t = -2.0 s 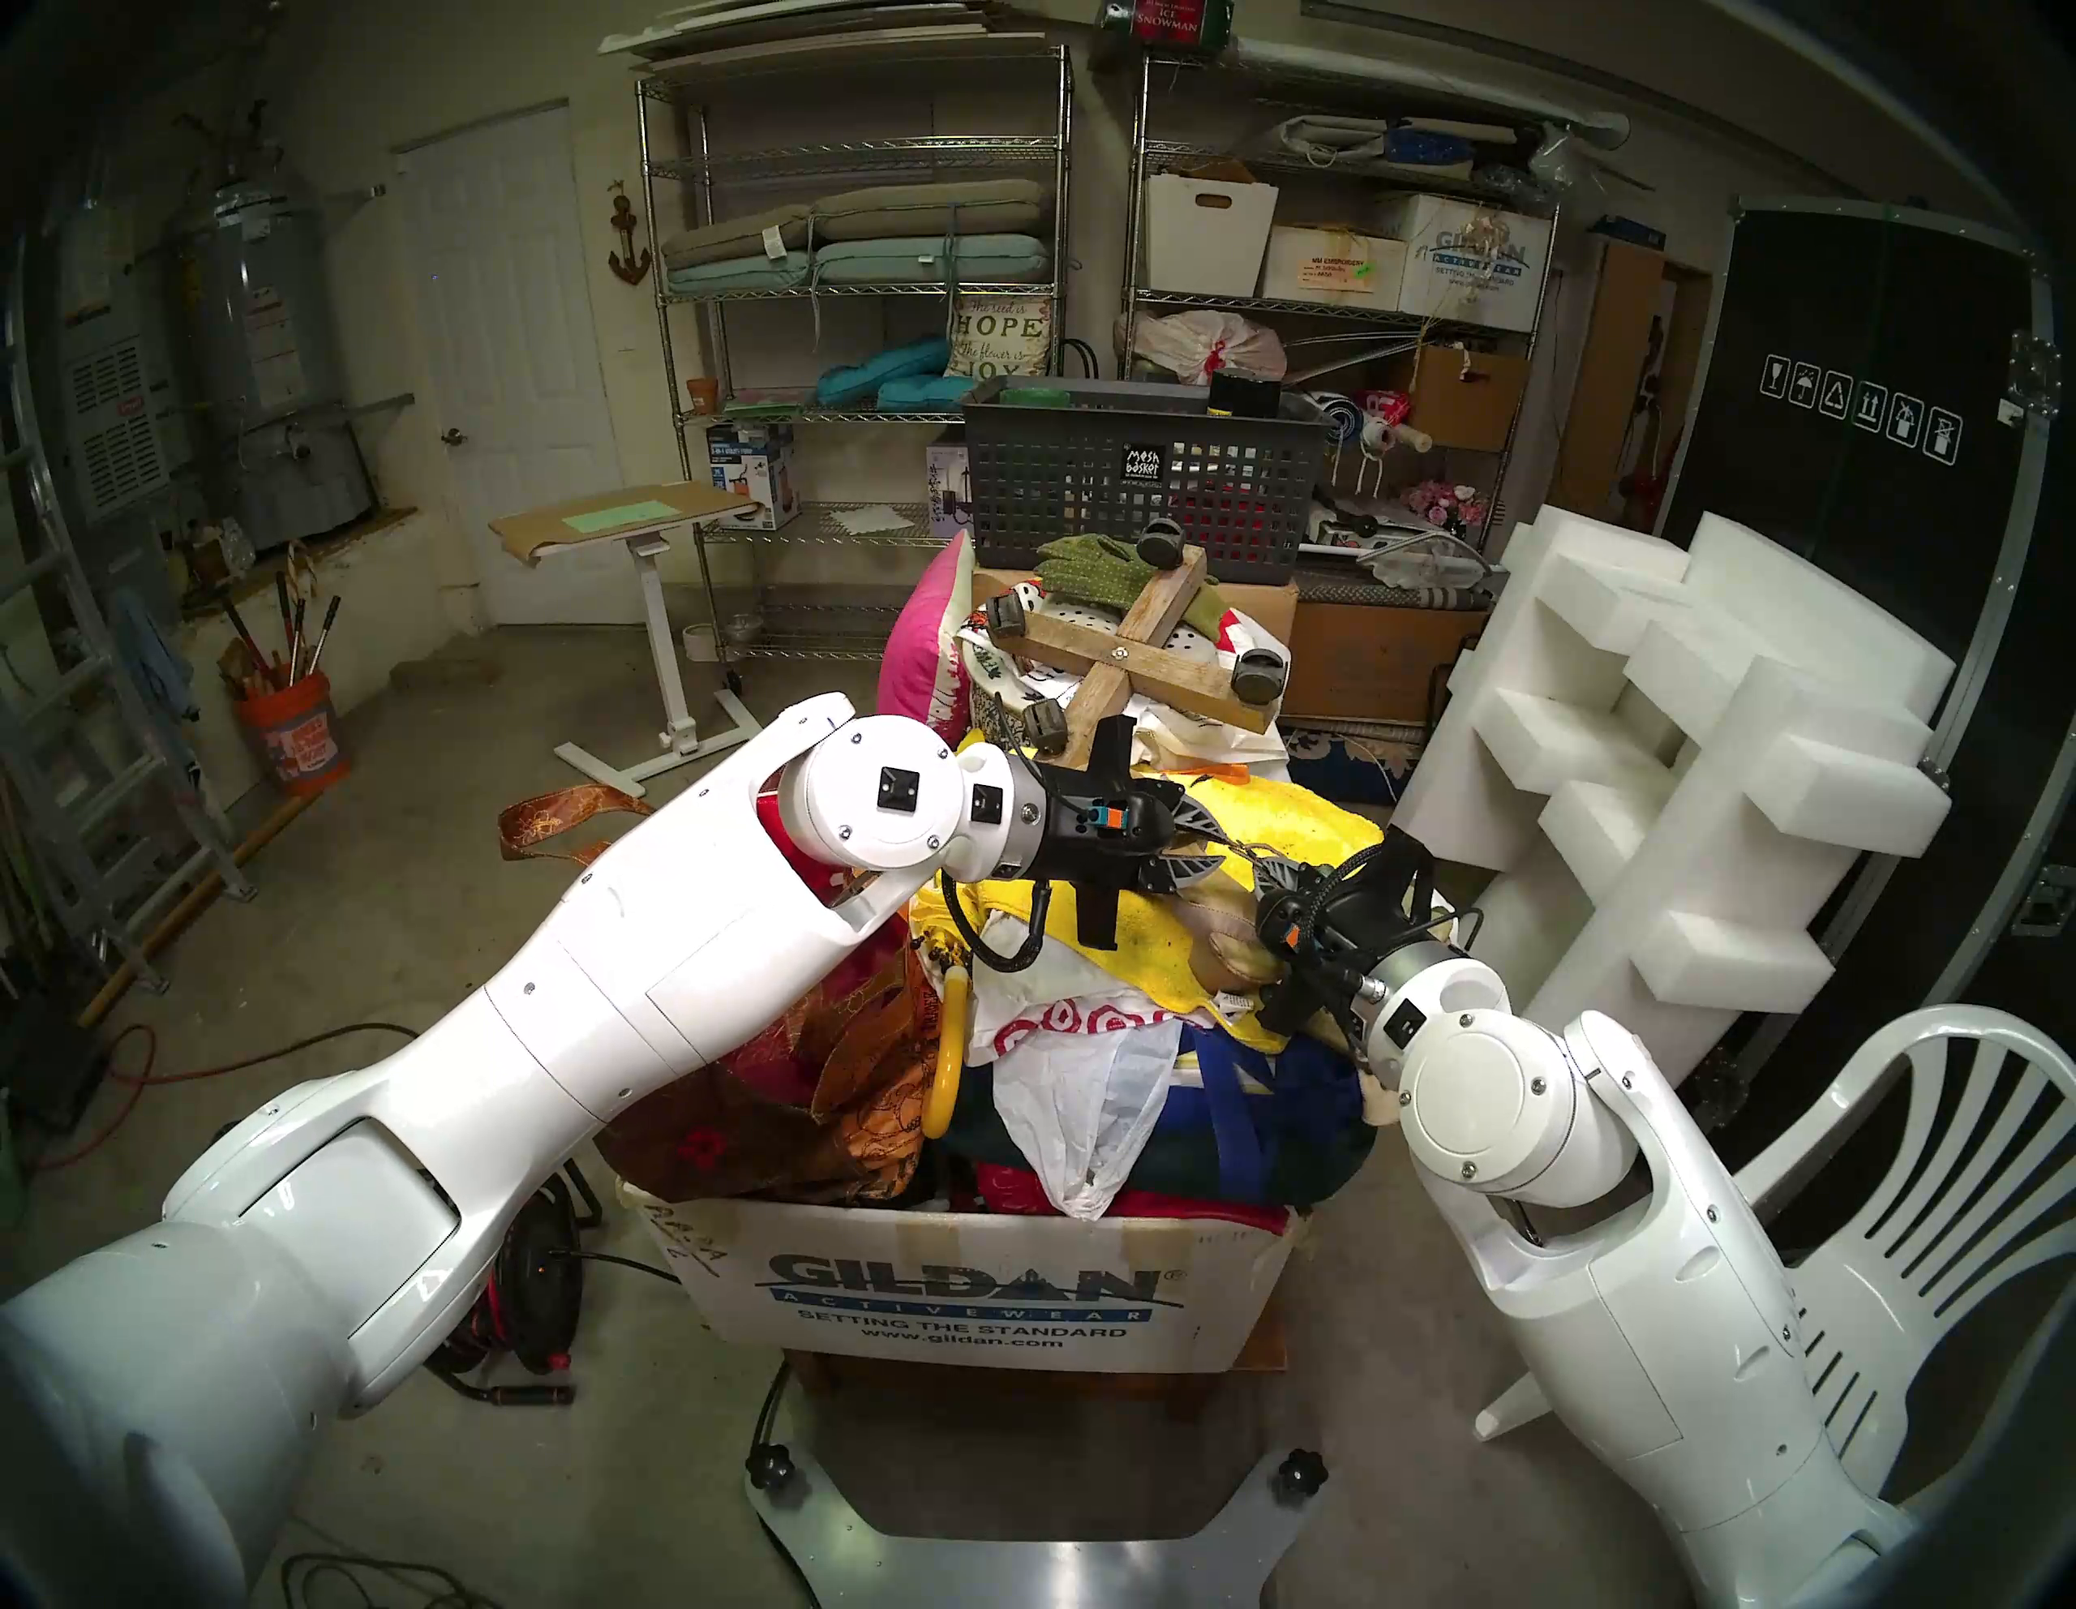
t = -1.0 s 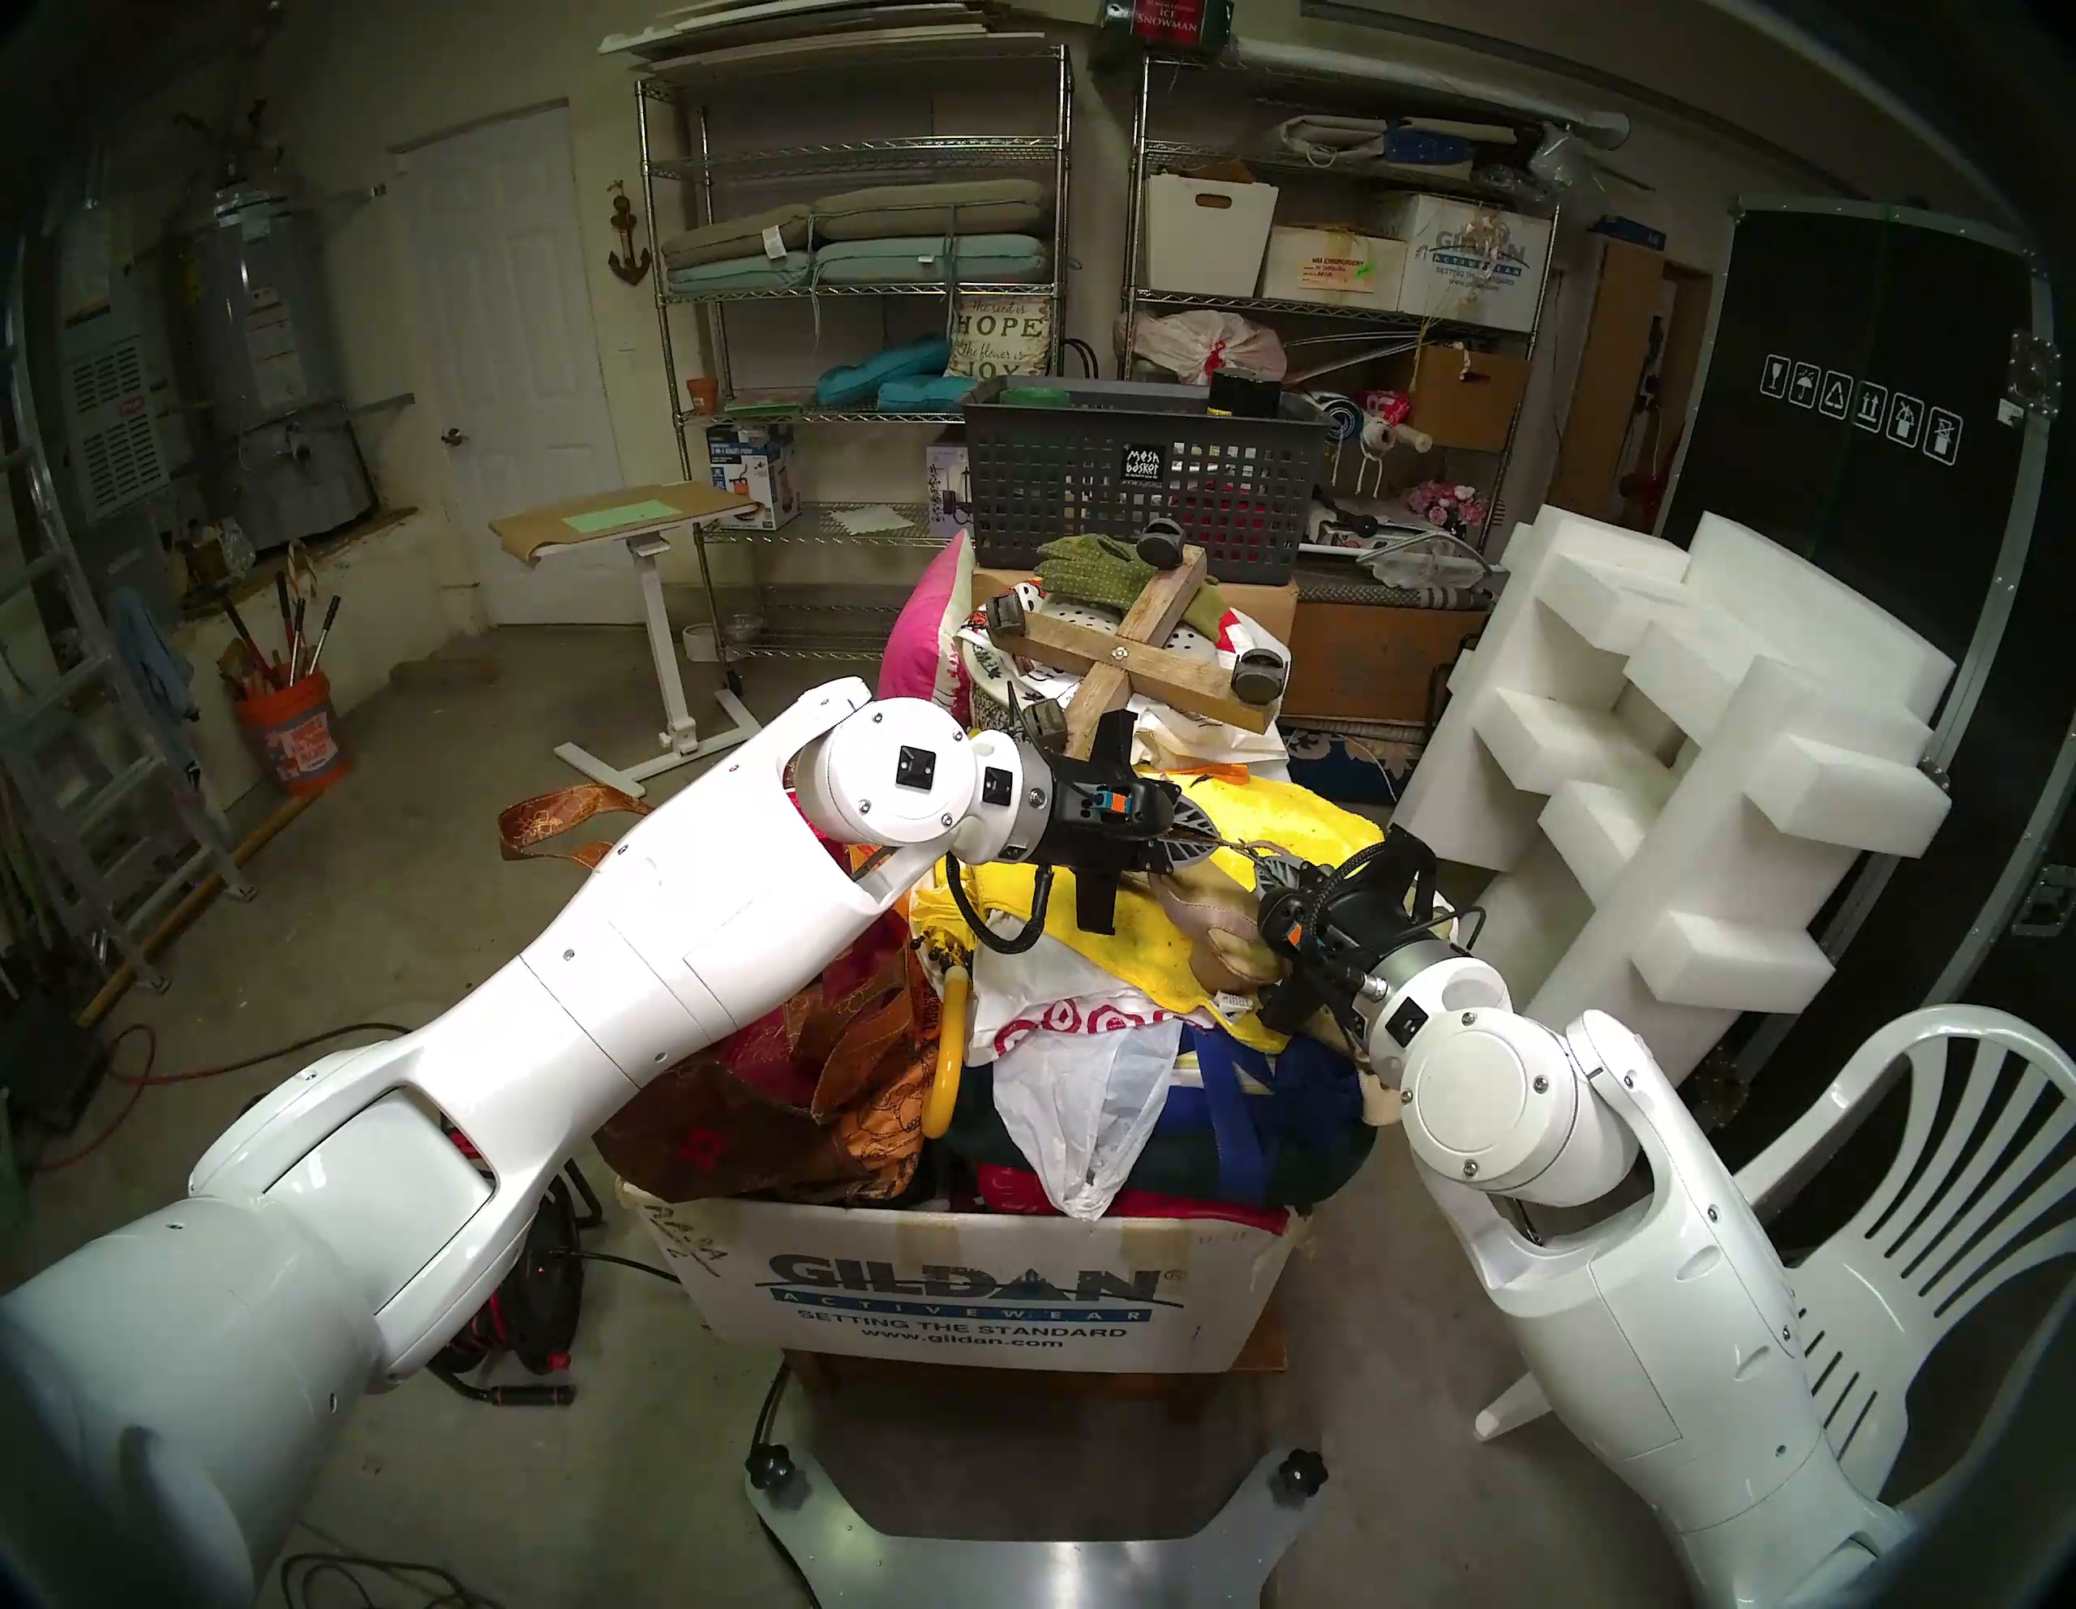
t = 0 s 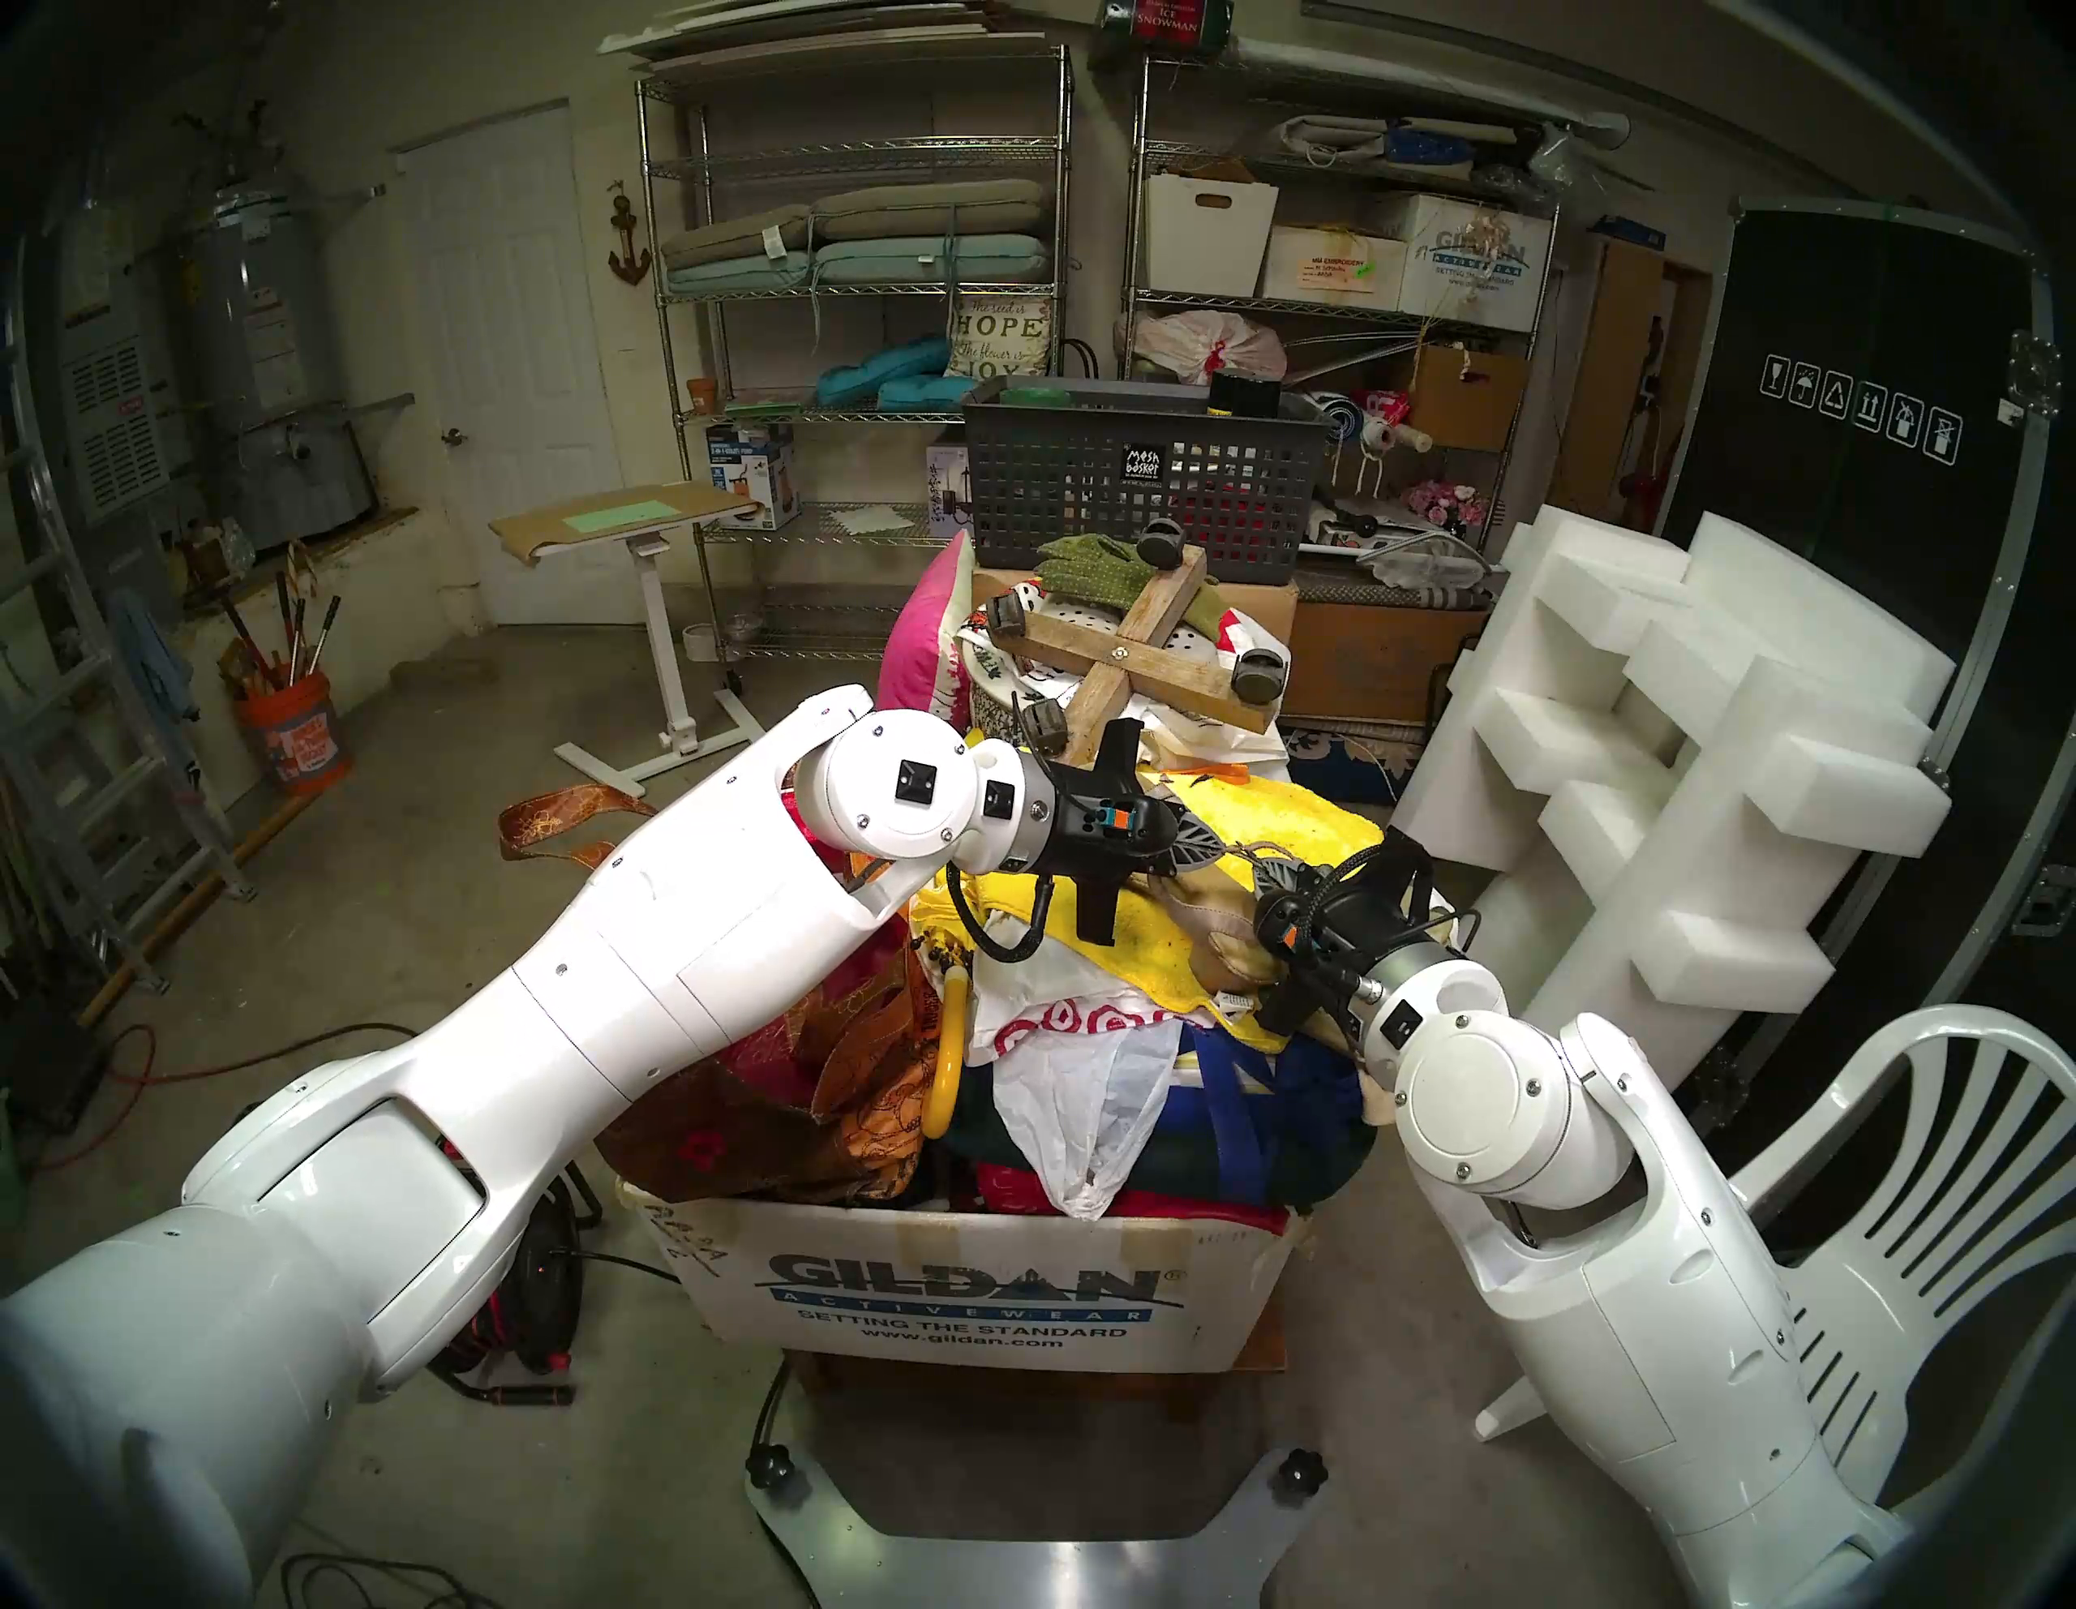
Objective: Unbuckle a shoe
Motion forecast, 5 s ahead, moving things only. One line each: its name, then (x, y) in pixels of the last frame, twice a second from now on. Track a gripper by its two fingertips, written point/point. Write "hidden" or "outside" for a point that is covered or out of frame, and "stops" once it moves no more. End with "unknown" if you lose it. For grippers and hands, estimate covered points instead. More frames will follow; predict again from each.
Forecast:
robot's right gripper: (1262, 860)/(1260, 863) (1279, 861)/(1277, 864) (1271, 862)/(1269, 865) (1265, 866)/(1263, 869) (1253, 868)/(1251, 871) (1258, 861)/(1256, 864) (1264, 860)/(1262, 865) (1282, 859)/(1271, 878) (1293, 857)/(1276, 883) (1307, 848)/(1285, 880) (1293, 835)/(1261, 888)

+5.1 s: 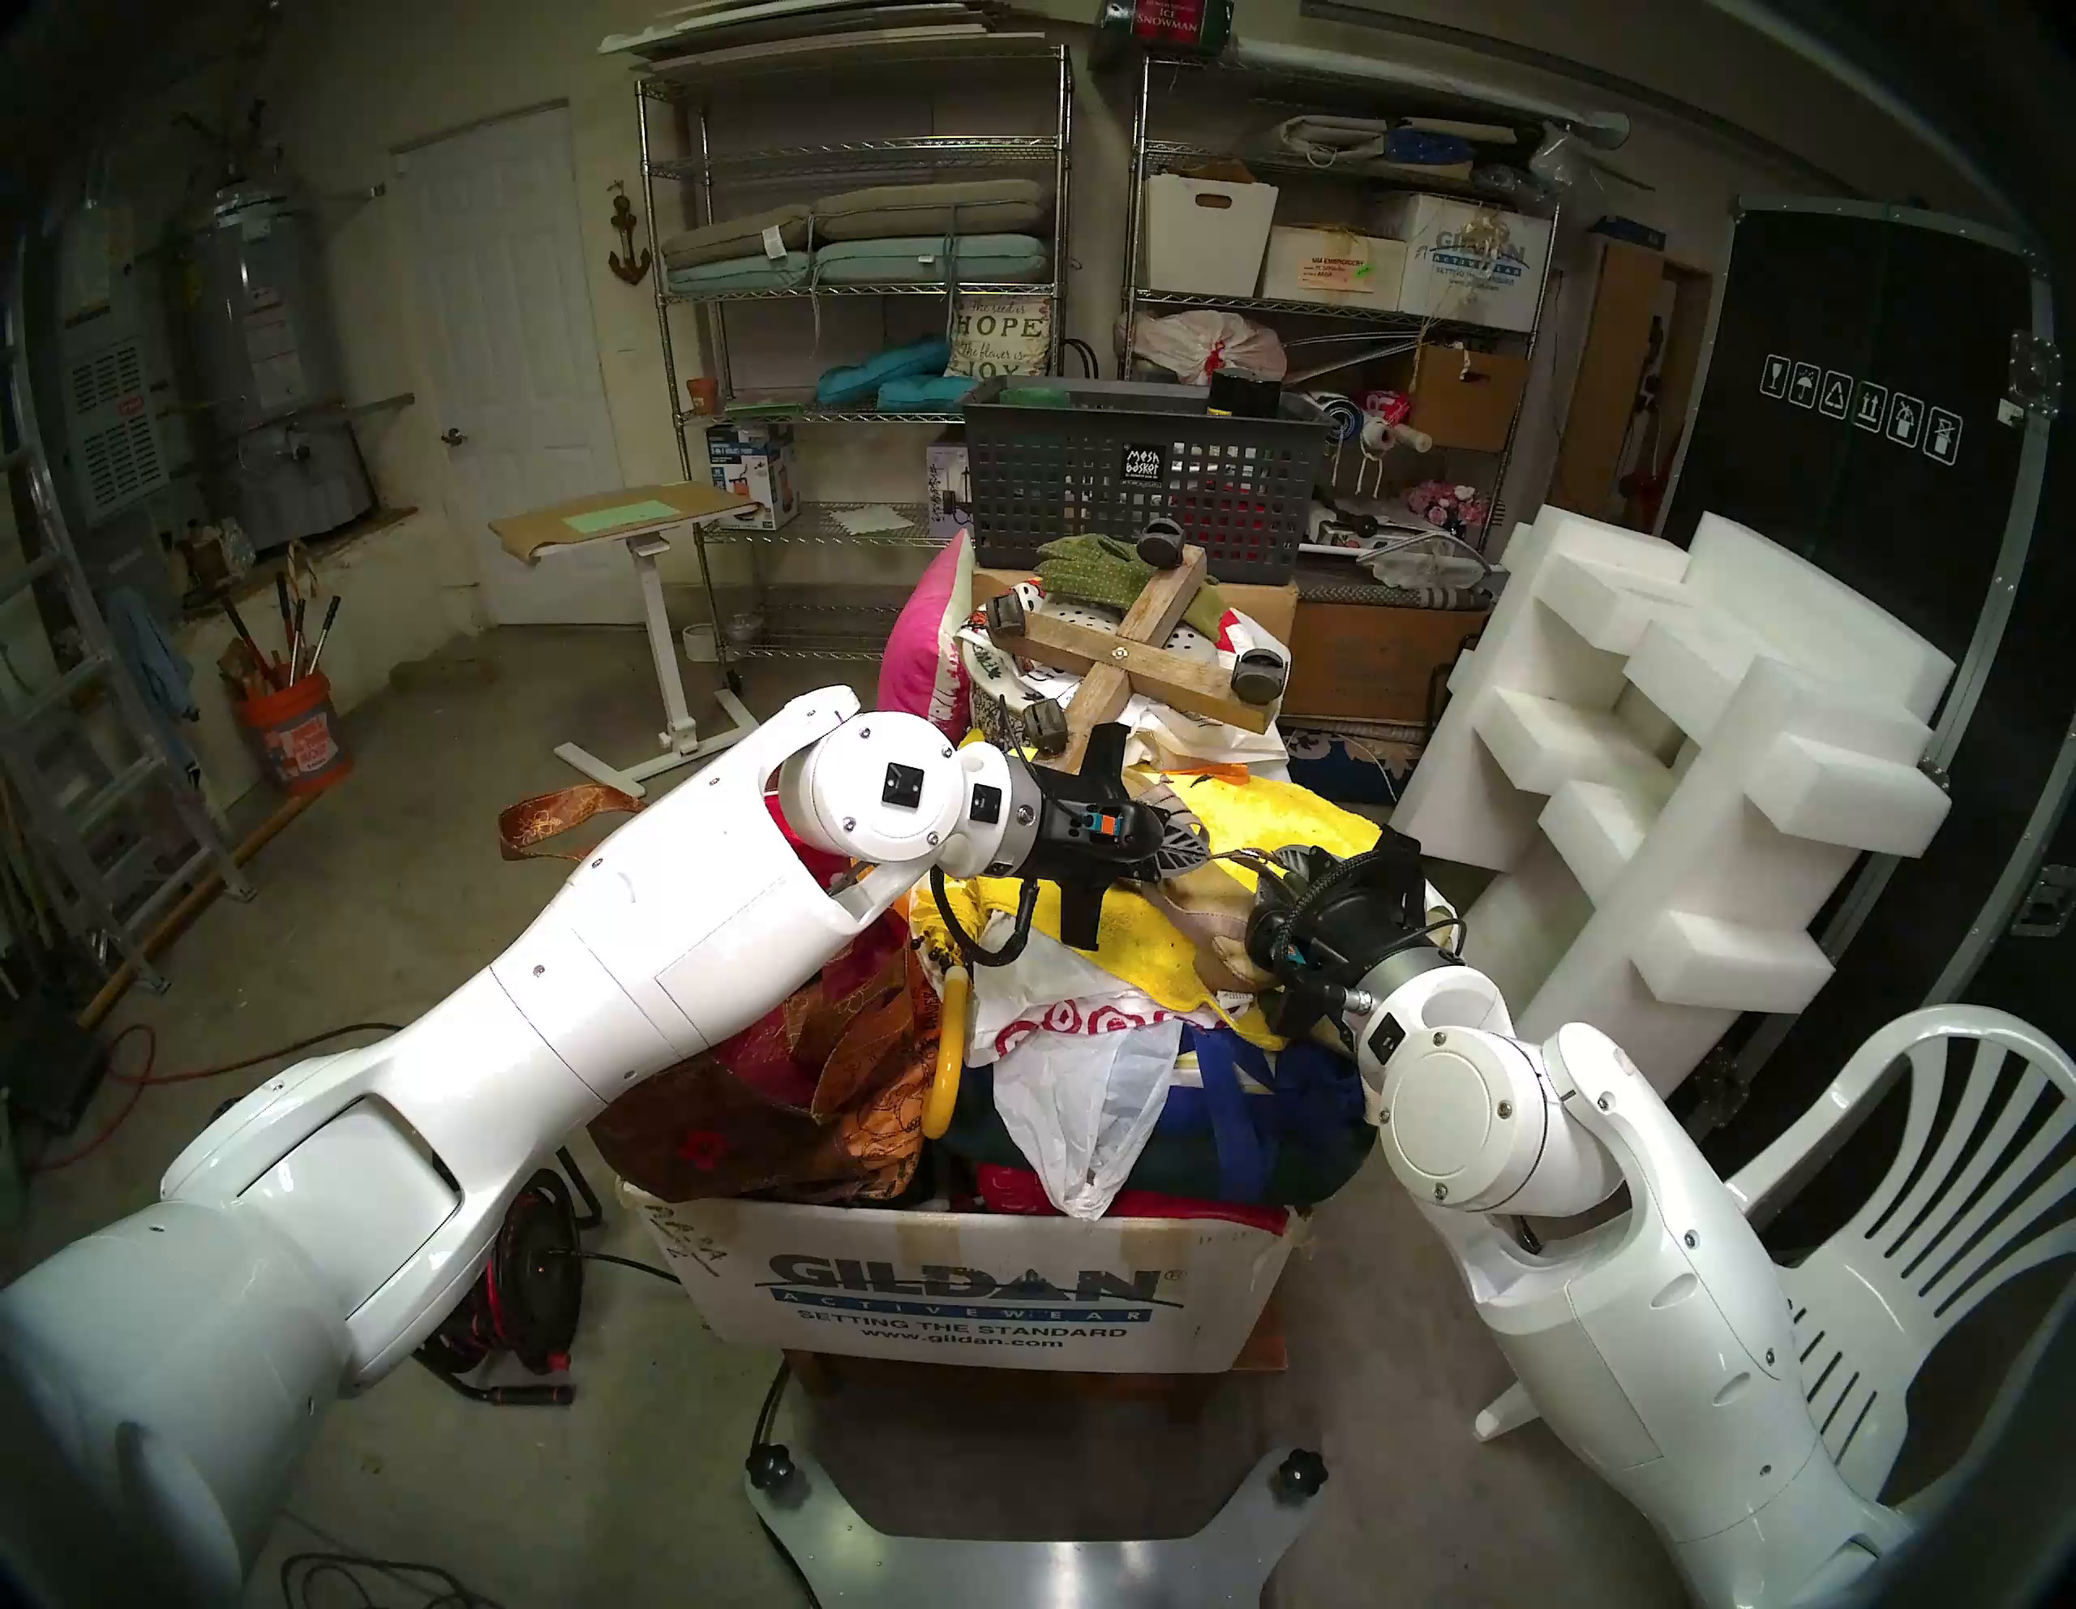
robot's right gripper: (1279, 842)/(1257, 879) (1260, 847)/(1241, 885) (1254, 853)/(1241, 880) (1262, 854)/(1248, 881) (1252, 855)/(1239, 886) (1234, 844)/(1214, 895) (1237, 848)/(1223, 881) (1254, 838)/(1232, 891) (1244, 850)/(1231, 882) (1250, 865)/(1249, 868) (1254, 856)/(1253, 858)

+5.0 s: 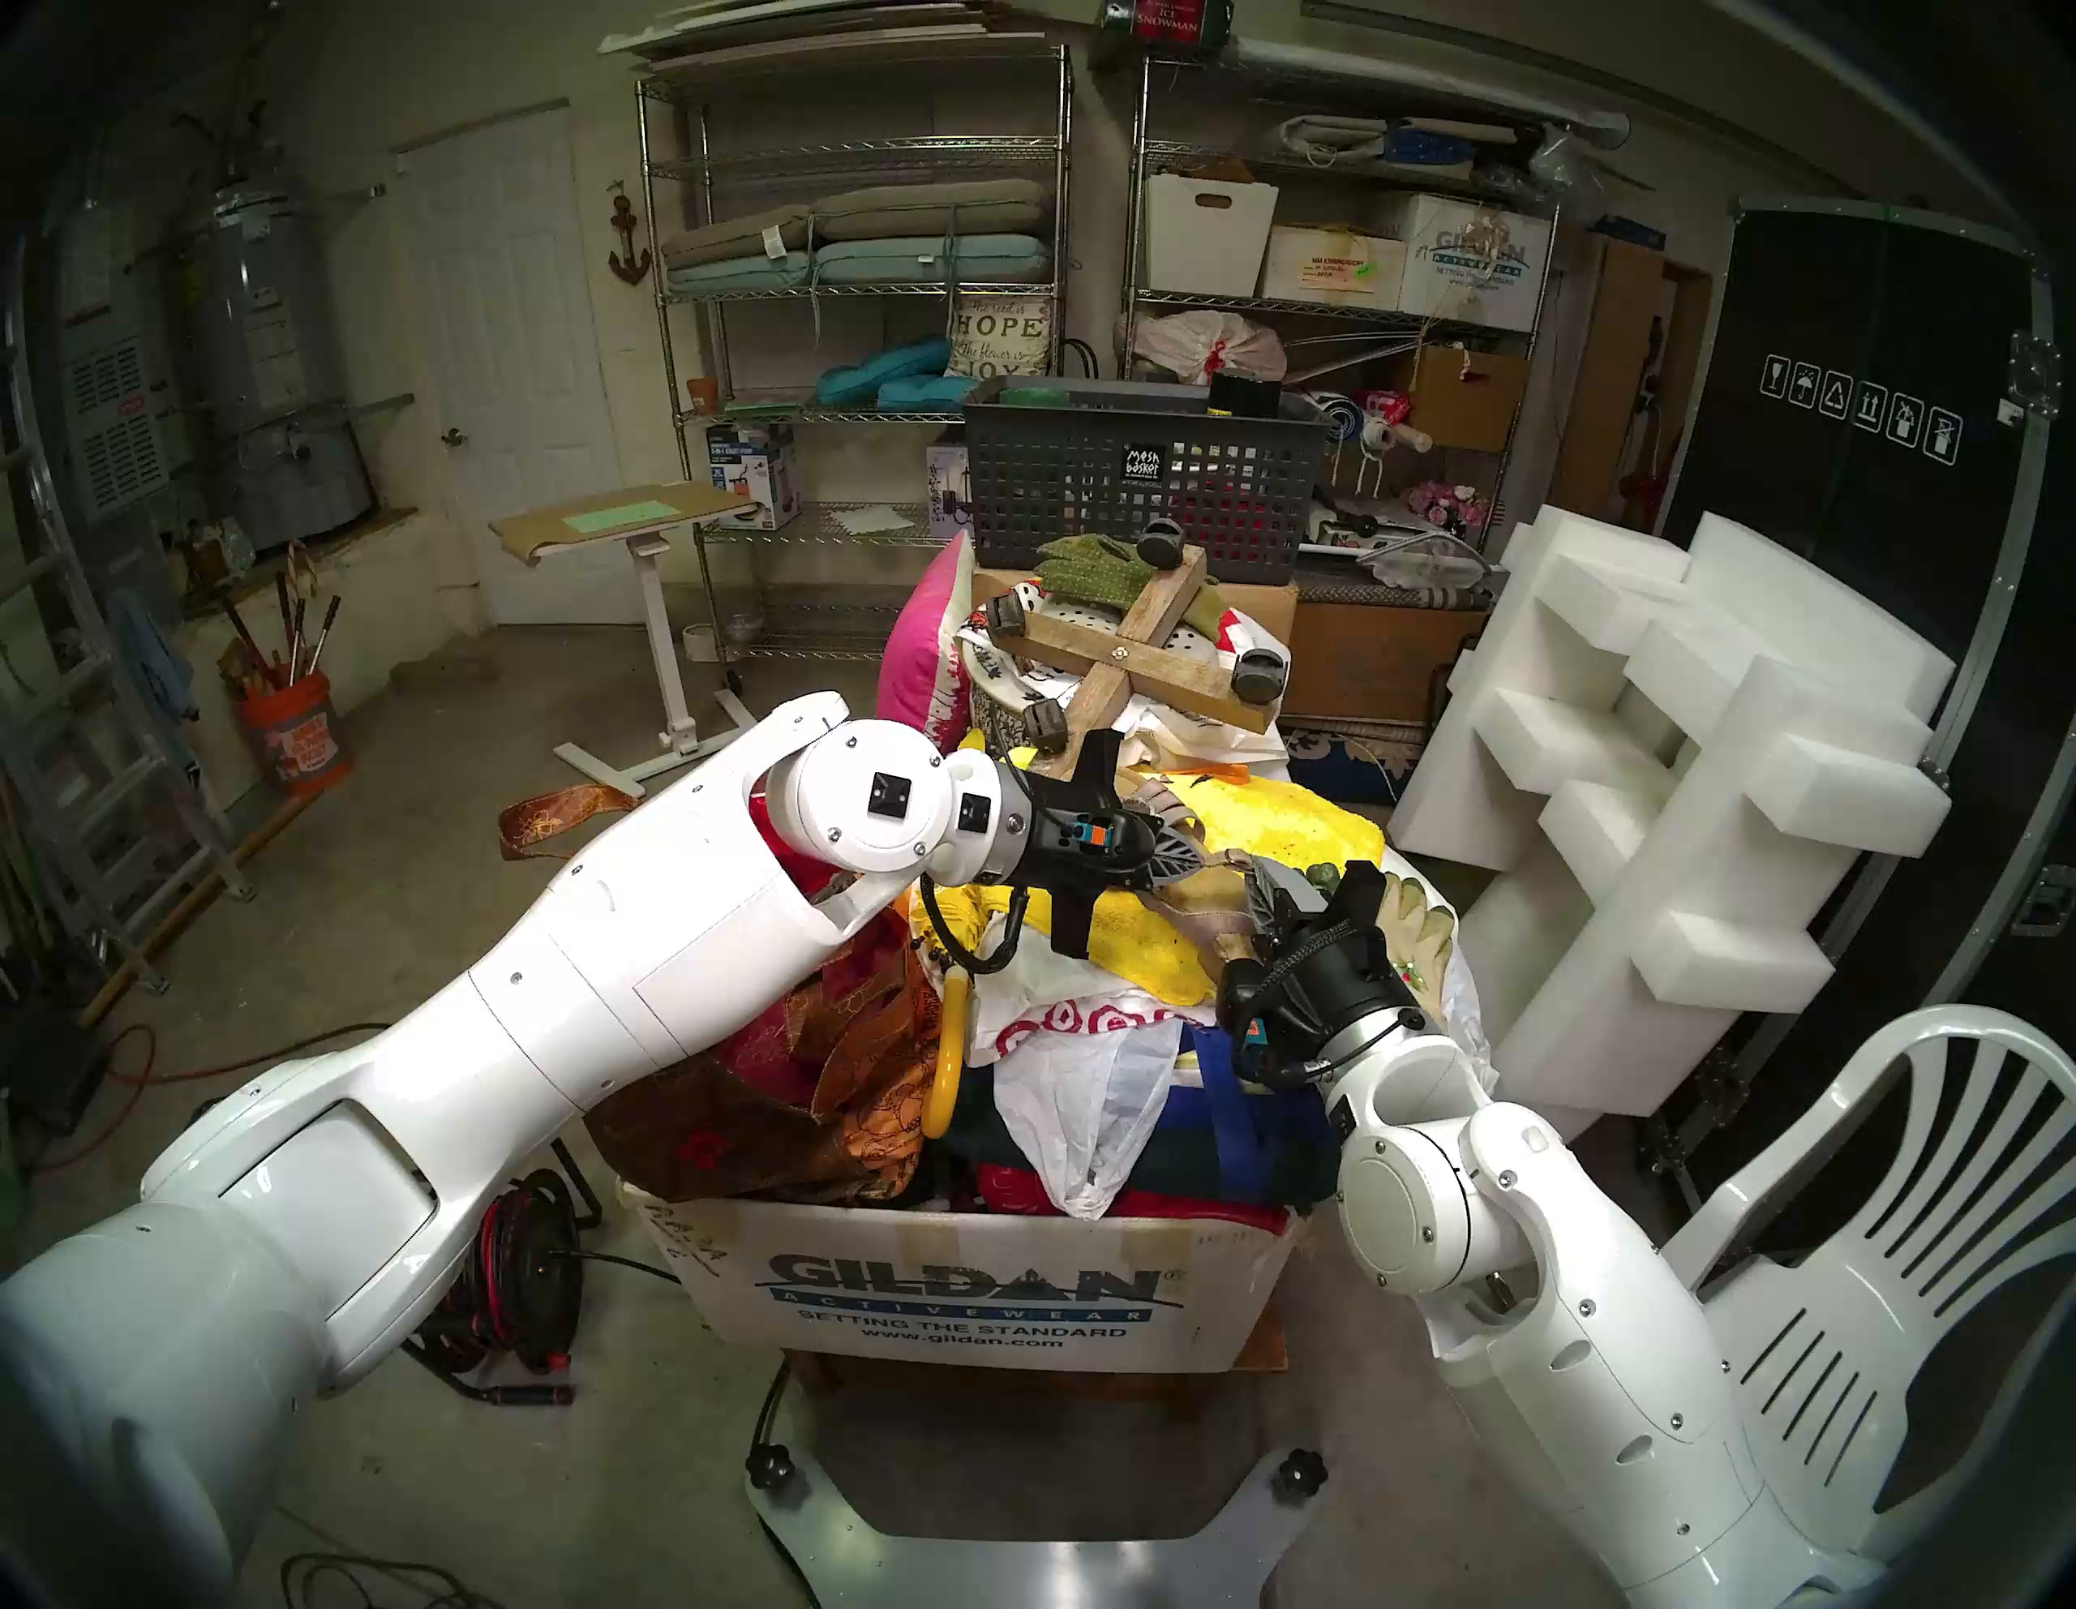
tan buckled shoe: (1190, 882) (1194, 879) (1194, 877) (1194, 876) (1193, 875) (1190, 873) (1185, 856) (1181, 840) (1173, 859) stops
robot's left gripper: (1201, 861)/(1201, 865) (1204, 862)/(1203, 866) (1204, 862)/(1203, 866) (1208, 858)/(1207, 862) (1206, 856)/(1206, 859) (1198, 857)/(1197, 861) (1185, 861)/(1184, 864) (1128, 862)/(1128, 866) (1179, 806)/(1179, 810) (1202, 819)/(1201, 834) (1229, 812)/(1225, 842)
robot's right gripper: (1254, 856)/(1253, 858) (1244, 851)/(1243, 854) (1242, 850)/(1241, 853) (1262, 815)/(1252, 840) (1276, 800)/(1255, 852) (1278, 803)/(1255, 855) (1275, 806)/(1255, 852) (1311, 795)/(1289, 841) (1285, 799)/(1261, 853) (1275, 812)/(1252, 866) (1272, 811)/(1249, 866)

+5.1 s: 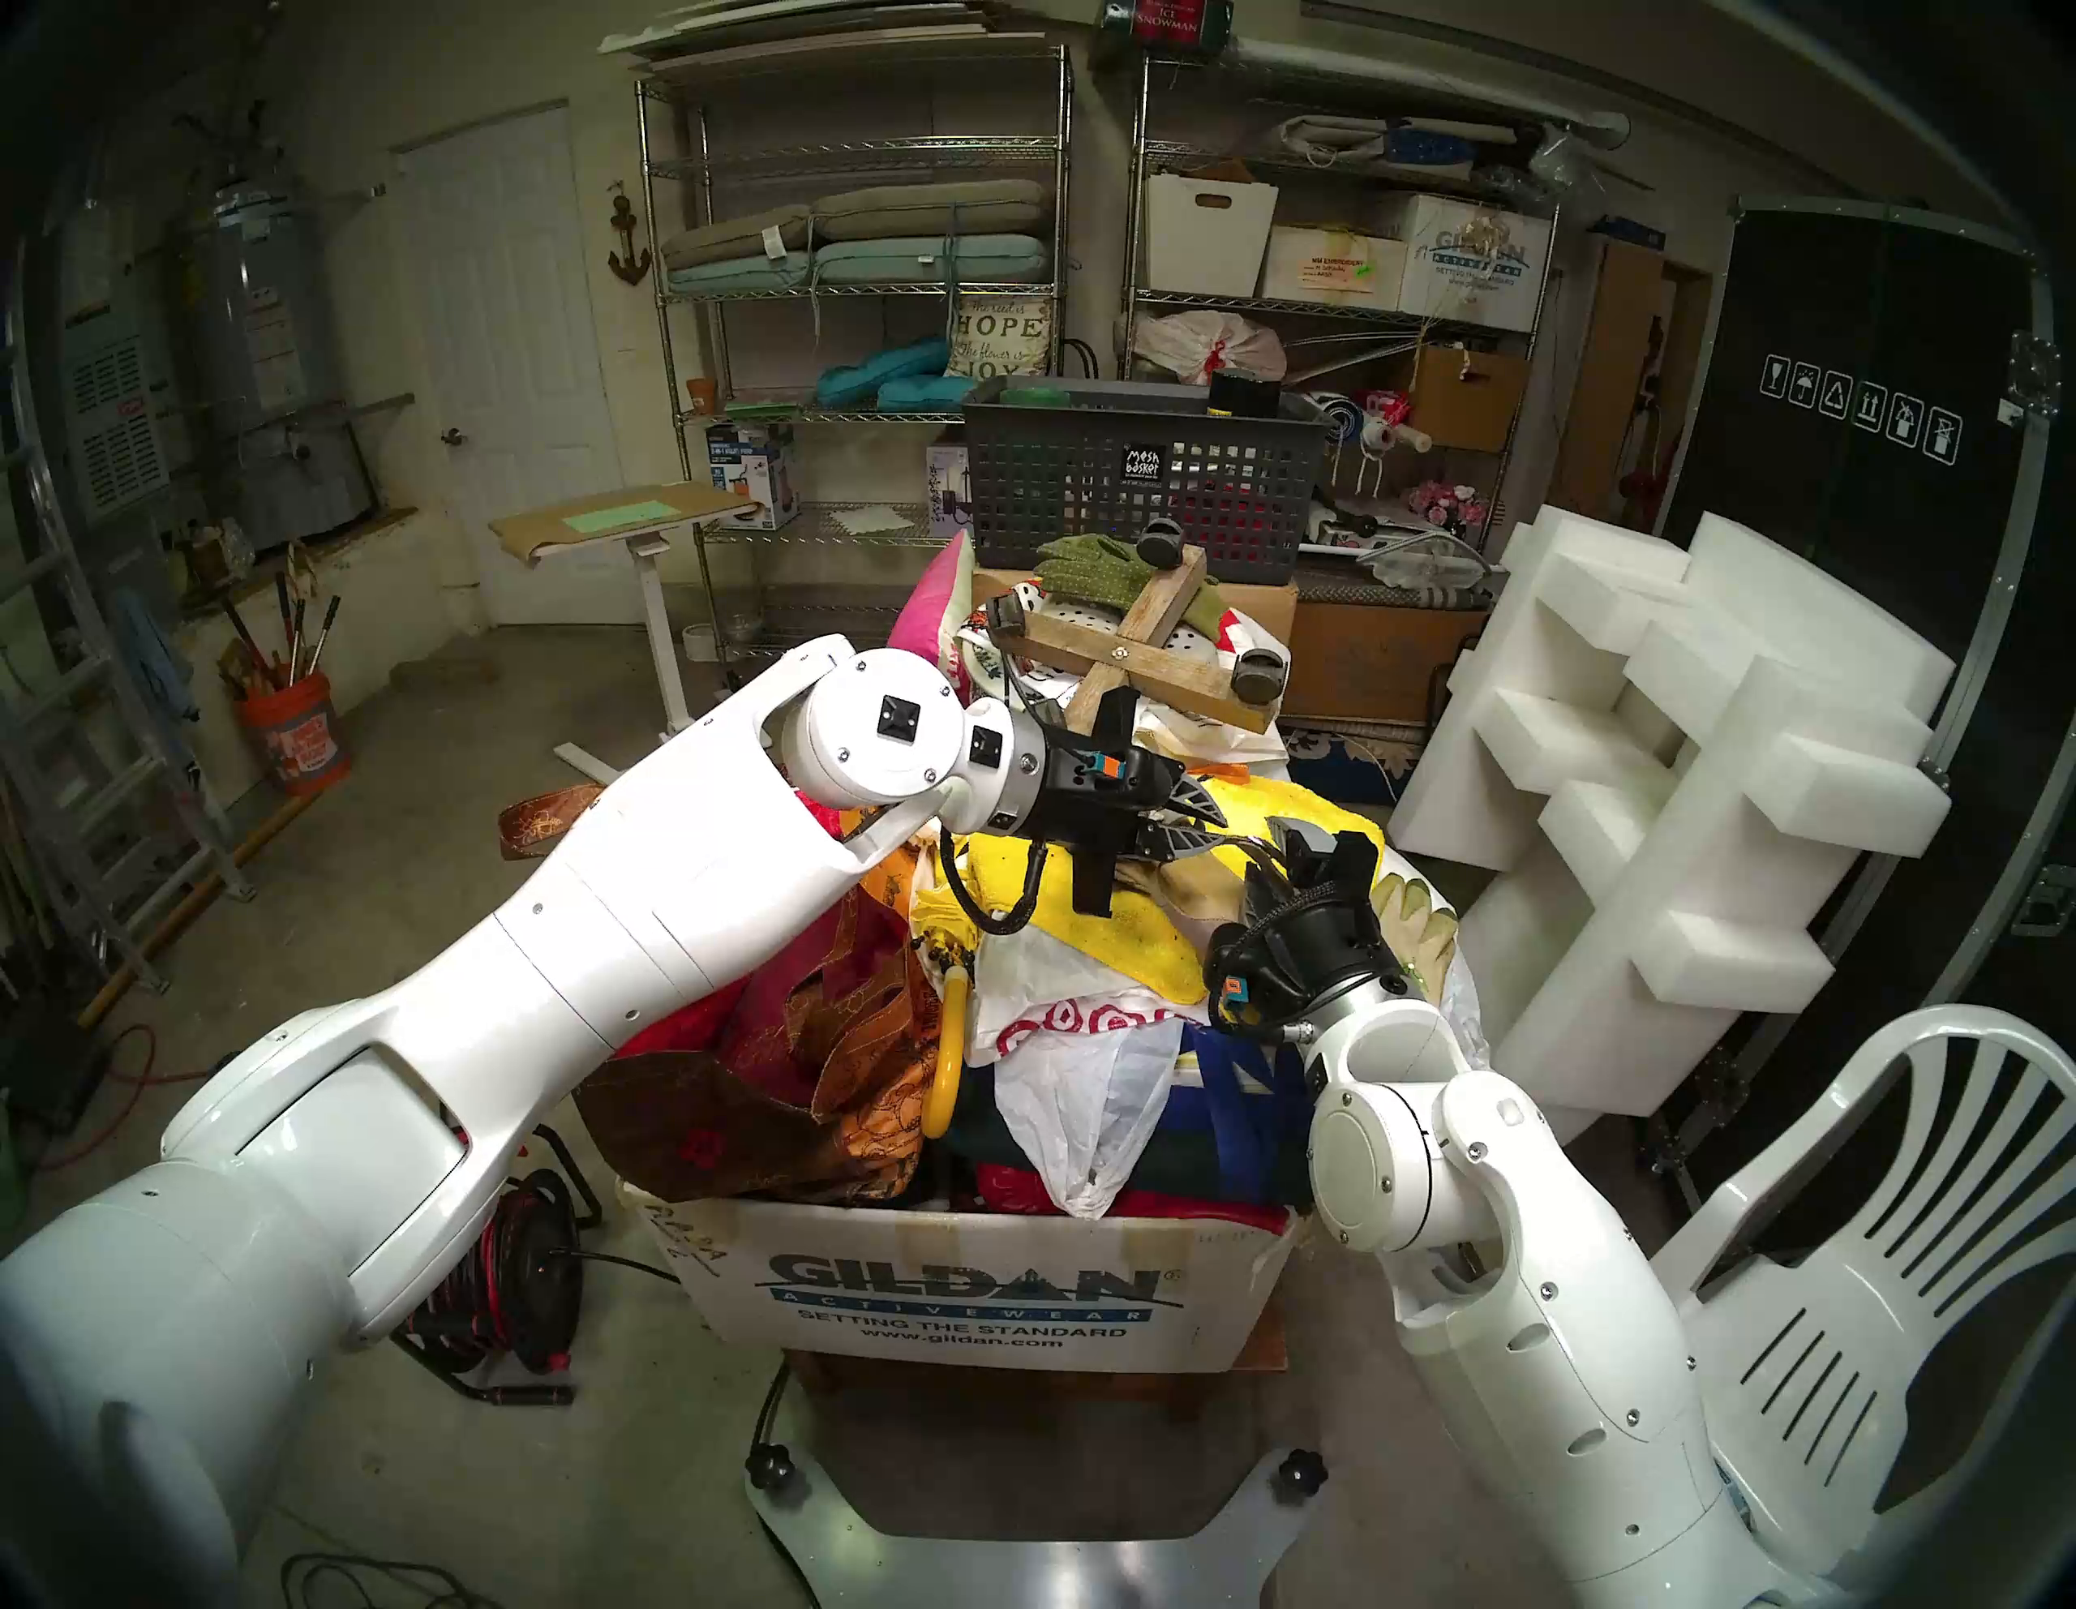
robot's left gripper: (1229, 815)/(1225, 845) (1231, 822)/(1227, 852) (1229, 821)/(1225, 855) (1215, 845)/(1214, 850) (1190, 858)/(1189, 862) (1163, 860)/(1162, 864) (1150, 863)/(1149, 866) (1140, 868)/(1140, 872) (1080, 865)/(1079, 869) (1159, 793)/(1158, 809) (1209, 794)/(1206, 840)

